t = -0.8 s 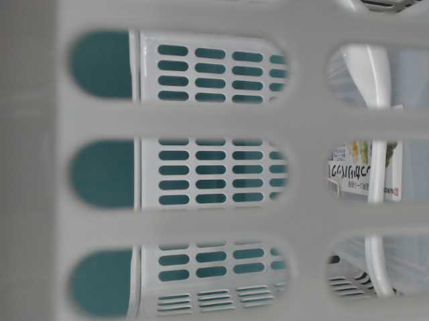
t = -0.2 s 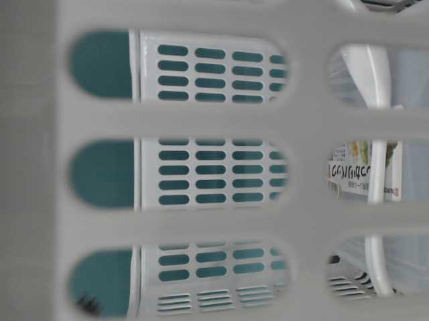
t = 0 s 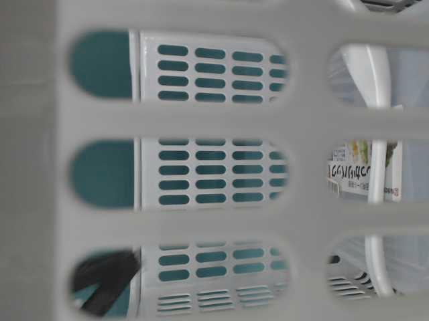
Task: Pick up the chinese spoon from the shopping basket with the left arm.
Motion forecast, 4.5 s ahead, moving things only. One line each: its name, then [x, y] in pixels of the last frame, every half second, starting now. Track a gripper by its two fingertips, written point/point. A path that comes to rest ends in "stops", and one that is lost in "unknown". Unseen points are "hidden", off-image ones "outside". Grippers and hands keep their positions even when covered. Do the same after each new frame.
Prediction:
white chinese spoon: [373, 124] [373, 124] [373, 124] [374, 122] [254, 130] [92, 142] [44, 146] stops
black and white robot gripper: [133, 252]/[140, 265] [207, 191]/[215, 200] [369, 149]/[375, 168] [388, 148]/[392, 166] [275, 145]/[277, 158] outside outside outside outside outside

